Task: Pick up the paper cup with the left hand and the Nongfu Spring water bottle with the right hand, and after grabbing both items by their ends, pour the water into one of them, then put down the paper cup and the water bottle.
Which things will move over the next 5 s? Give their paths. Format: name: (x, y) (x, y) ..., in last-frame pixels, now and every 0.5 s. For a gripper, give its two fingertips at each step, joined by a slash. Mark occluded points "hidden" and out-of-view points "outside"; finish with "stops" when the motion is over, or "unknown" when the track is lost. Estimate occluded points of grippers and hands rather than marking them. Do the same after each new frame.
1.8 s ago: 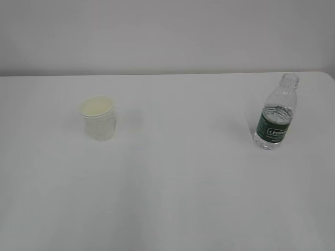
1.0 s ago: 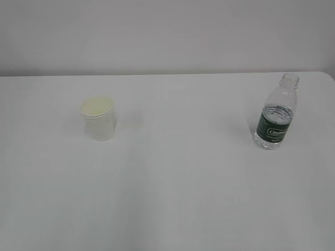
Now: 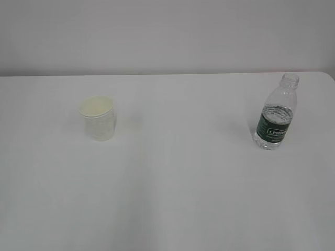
robot's left gripper: outside outside outside outside outside outside outside/(9, 45) (21, 49)/(46, 48) (19, 47)/(49, 48) (14, 46)/(46, 46) (5, 71)/(36, 70)

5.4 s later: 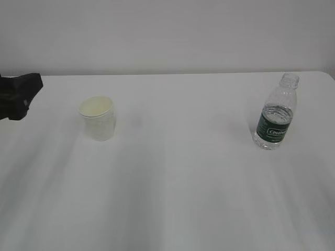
robot's left gripper: (12, 80)/(42, 79) (26, 99)/(54, 100) (24, 101)/(52, 101) (37, 103)/(63, 106) (40, 120)/(65, 122) (58, 139)/(79, 144) (58, 139)/(80, 144) (56, 139)/(81, 144) (60, 156)/(85, 163) stops
robot's right gripper: outside outside outside (317, 130)/outside (300, 138)/(332, 135) (299, 176)/(330, 174) (287, 165)/(316, 163) (270, 154)/(301, 153) (262, 142)/(292, 141) (258, 126)/(287, 126) (257, 122)/(285, 122)

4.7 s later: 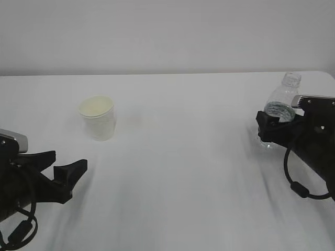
clear water bottle with green label: (278, 112) (279, 111) (279, 111) (280, 110) (280, 109) (280, 112) (290, 115) (300, 107) (309, 113) (313, 118) (313, 117)
robot's left gripper: (60, 157)/(85, 164) (60, 157)/(85, 164) (59, 157)/(85, 163) (59, 157)/(85, 163) (60, 157)/(84, 163) (60, 157)/(84, 163) (60, 157)/(83, 163) (60, 157)/(83, 163) (62, 157)/(84, 163) (64, 158)/(86, 164) (73, 141)/(97, 147)
robot's right gripper: (260, 116)/(289, 117) (256, 125)/(283, 126) (255, 117)/(282, 118) (259, 117)/(278, 118) (259, 117)/(277, 117) (259, 123)/(276, 121) (265, 123)/(283, 121) (271, 115)/(291, 111) (278, 126)/(299, 121) (282, 129)/(302, 123) (281, 130)/(302, 125)

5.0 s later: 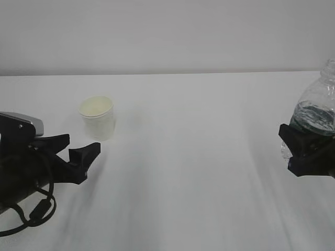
white paper cup: (98, 118) (98, 118) (100, 117) (101, 117) (101, 116) (102, 116) (103, 116) (104, 116) (104, 115) (105, 115) (123, 118)
robot's left gripper: (74, 141)/(99, 148) (80, 139)/(107, 144) (86, 137)/(112, 141) (94, 130)/(120, 133) (94, 123)/(119, 124) (96, 121)/(121, 122) (101, 115)/(125, 115) (103, 115)/(126, 115) (105, 115)/(124, 115) (107, 114)/(126, 115) (126, 116)/(143, 123)

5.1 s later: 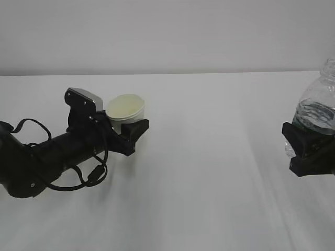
white paper cup: (126, 118) (145, 129) (166, 150) (190, 160) (211, 152) (219, 160) (225, 167) (225, 166) (229, 159) (229, 159) (237, 157)
clear water bottle with green label: (316, 115) (315, 116) (312, 118) (314, 118) (322, 108) (316, 101) (311, 97) (306, 100) (302, 102) (299, 106) (298, 111)
robot's left gripper: (132, 116)/(148, 124) (154, 124)/(167, 135) (176, 148)/(186, 162) (202, 159)/(211, 176) (224, 150)/(233, 169) (235, 166)/(245, 187) (234, 166)/(244, 186) (233, 163)/(244, 184) (236, 158)/(247, 179) (235, 159)/(245, 180) (246, 158)/(258, 181)
robot's right gripper: (285, 127)/(306, 121) (284, 128)/(305, 121) (281, 130)/(301, 123) (281, 132)/(301, 125) (292, 124)/(314, 116) (289, 111)/(310, 100) (286, 119)/(305, 104) (289, 125)/(305, 106) (290, 127)/(305, 106) (292, 129)/(305, 106) (294, 131)/(304, 107)

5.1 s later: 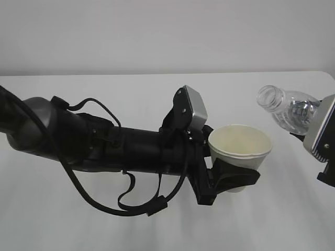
clear water bottle with green label: (297, 112) (296, 116) (295, 119) (294, 118) (293, 116) (294, 114) (294, 112) (295, 108) stops
robot's right gripper: (294, 131)/(304, 107) (295, 131)/(303, 107) (296, 131)/(302, 107) (295, 128)/(300, 103) (294, 121)/(299, 96) (296, 116)/(302, 91) (296, 113)/(301, 88) (298, 107)/(304, 82) (299, 105)/(304, 80) stops

